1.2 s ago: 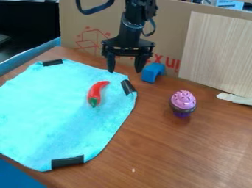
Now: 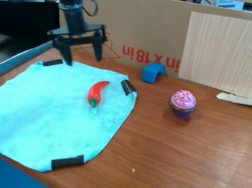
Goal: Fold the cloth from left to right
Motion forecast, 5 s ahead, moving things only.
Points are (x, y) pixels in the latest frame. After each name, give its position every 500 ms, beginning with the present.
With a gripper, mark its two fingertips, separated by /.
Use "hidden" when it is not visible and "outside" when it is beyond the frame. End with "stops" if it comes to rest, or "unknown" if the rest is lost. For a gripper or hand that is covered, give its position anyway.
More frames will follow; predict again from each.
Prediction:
turquoise cloth: (59, 112) (59, 112) (59, 112) (59, 112) (59, 112) (59, 112) (60, 111) (61, 110) (71, 110) (83, 109) (95, 107)
black robot gripper: (70, 66)/(99, 61) (41, 74)/(64, 67) (12, 82)/(29, 73) outside outside outside outside outside outside outside (114, 88)/(118, 86)

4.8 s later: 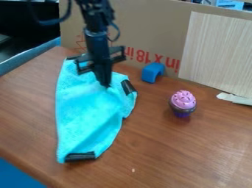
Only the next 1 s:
turquoise cloth: (91, 109) (100, 106) (106, 105)
black robot gripper: (105, 87)/(108, 86) (125, 88)/(129, 85) (132, 84)/(140, 79)

